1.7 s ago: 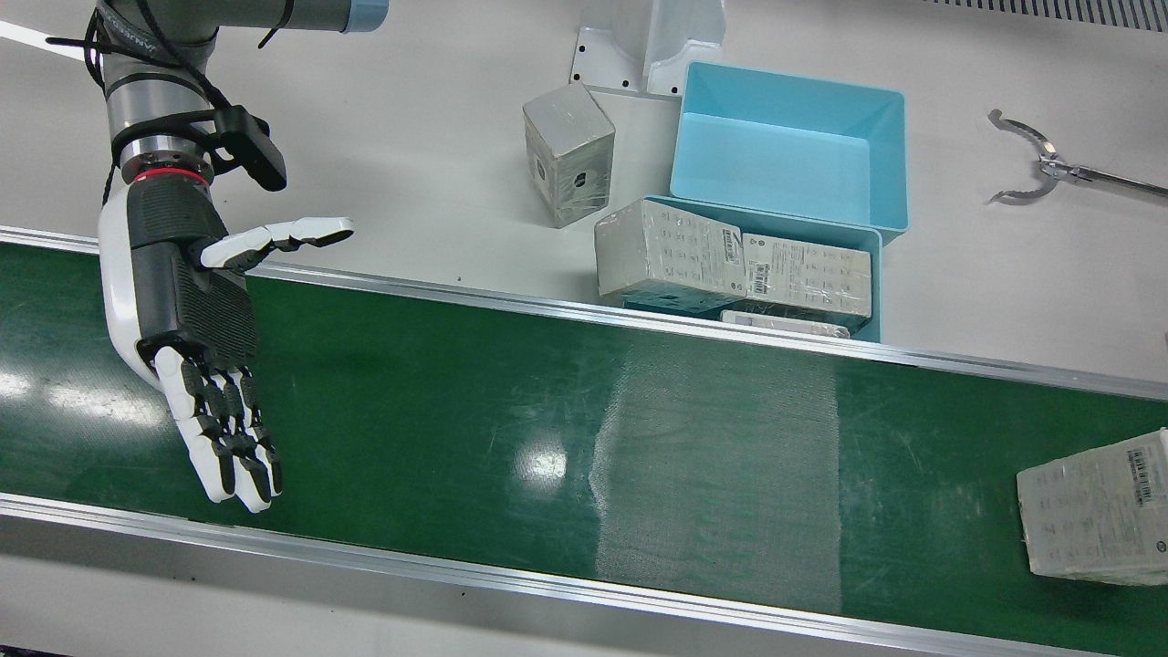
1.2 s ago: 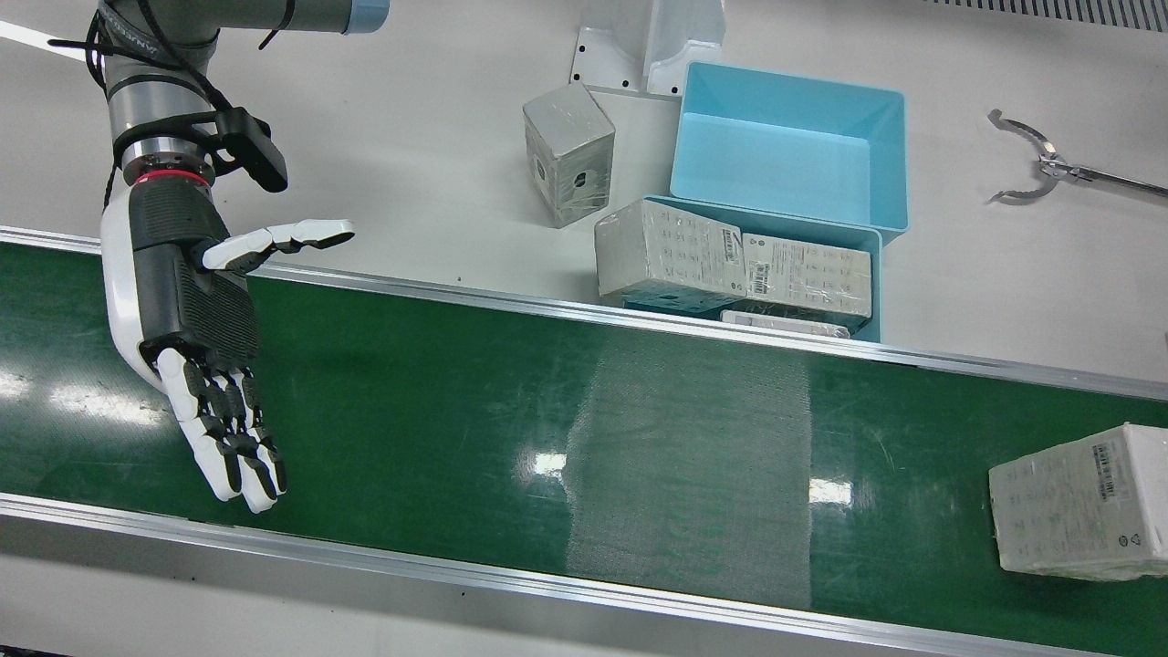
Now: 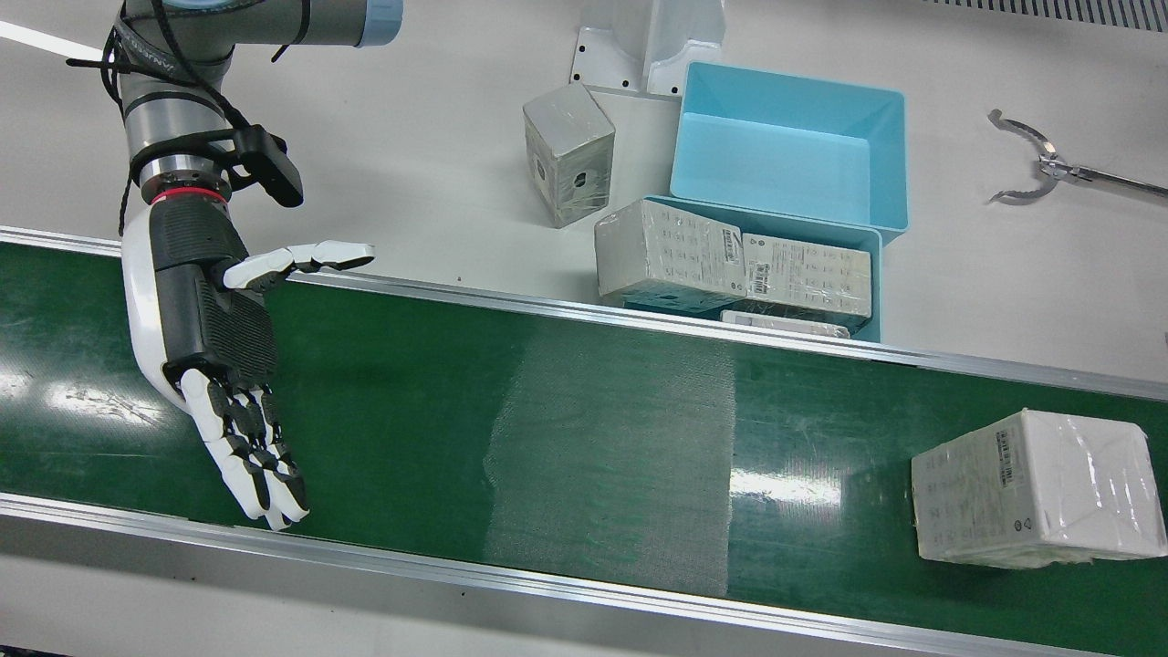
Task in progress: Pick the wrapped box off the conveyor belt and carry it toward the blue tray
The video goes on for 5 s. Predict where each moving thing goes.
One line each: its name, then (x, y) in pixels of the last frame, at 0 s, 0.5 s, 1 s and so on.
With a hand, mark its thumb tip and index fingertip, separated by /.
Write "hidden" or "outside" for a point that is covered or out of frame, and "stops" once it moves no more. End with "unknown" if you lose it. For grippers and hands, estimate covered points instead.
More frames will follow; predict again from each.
plastic-wrapped white box: (1040, 489) (1002, 484) (963, 479) (924, 473) (881, 467) (840, 461) (800, 456) (760, 451) (722, 444) (684, 439) (646, 434)
five-fingered robot hand: (374, 252)/(299, 518) (354, 223)/(266, 501) (333, 194)/(233, 484) (321, 174)/(212, 473) (357, 198)/(259, 495) (382, 220)/(290, 511) (395, 239)/(307, 522) (408, 254)/(325, 529) (417, 260)/(343, 528) (428, 267)/(356, 529) (438, 274)/(369, 531)

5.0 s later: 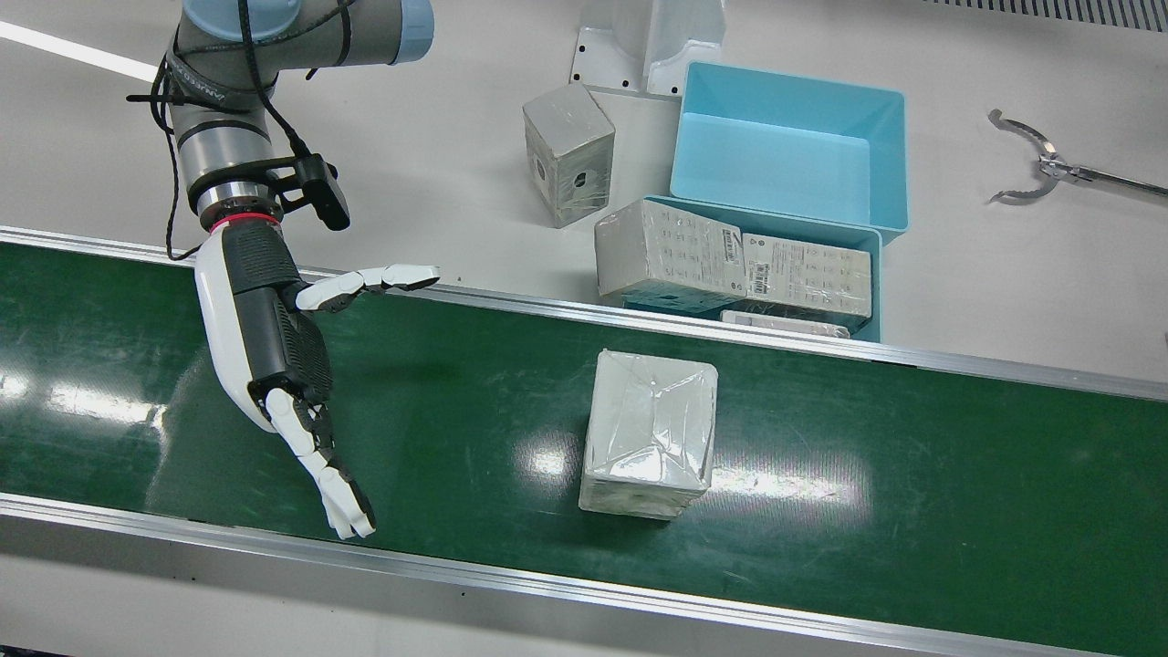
plastic-wrapped white box: (648, 434) (604, 428) (561, 421) (518, 416) (482, 409) (448, 403) (413, 396) (427, 336) (478, 252) (573, 170) (669, 88)
five-fingered robot hand: (438, 274)/(369, 531) (440, 276)/(374, 530) (442, 279)/(379, 529) (443, 284)/(382, 529) (443, 285)/(393, 511) (442, 286)/(406, 486) (442, 286)/(419, 462) (452, 229)/(421, 398) (481, 153)/(449, 318) (548, 93)/(560, 236) (616, 34)/(671, 154)

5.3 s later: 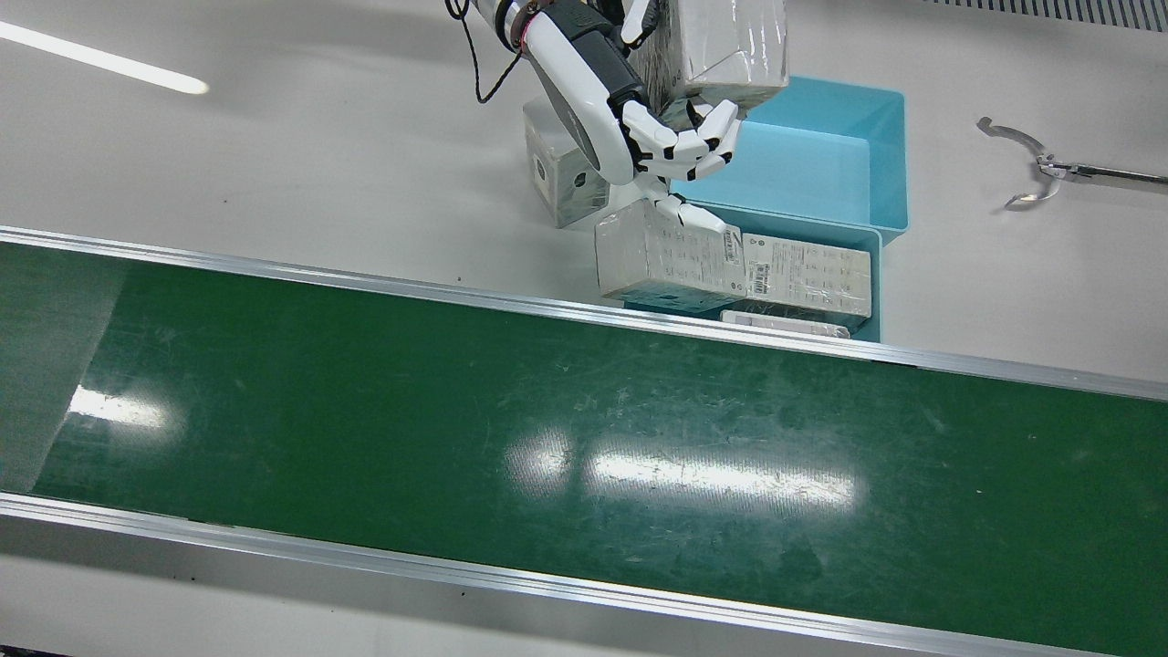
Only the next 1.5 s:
plastic-wrapped white box: (723, 42) (800, 180) (870, 266) (926, 263)
metal grabber tongs: (1071, 172) (1109, 169) (1115, 187) (1067, 239)
five-fingered robot hand: (653, 0)/(734, 108) (697, 0)/(733, 148) (680, 42)/(674, 215) (559, 154)/(520, 325)

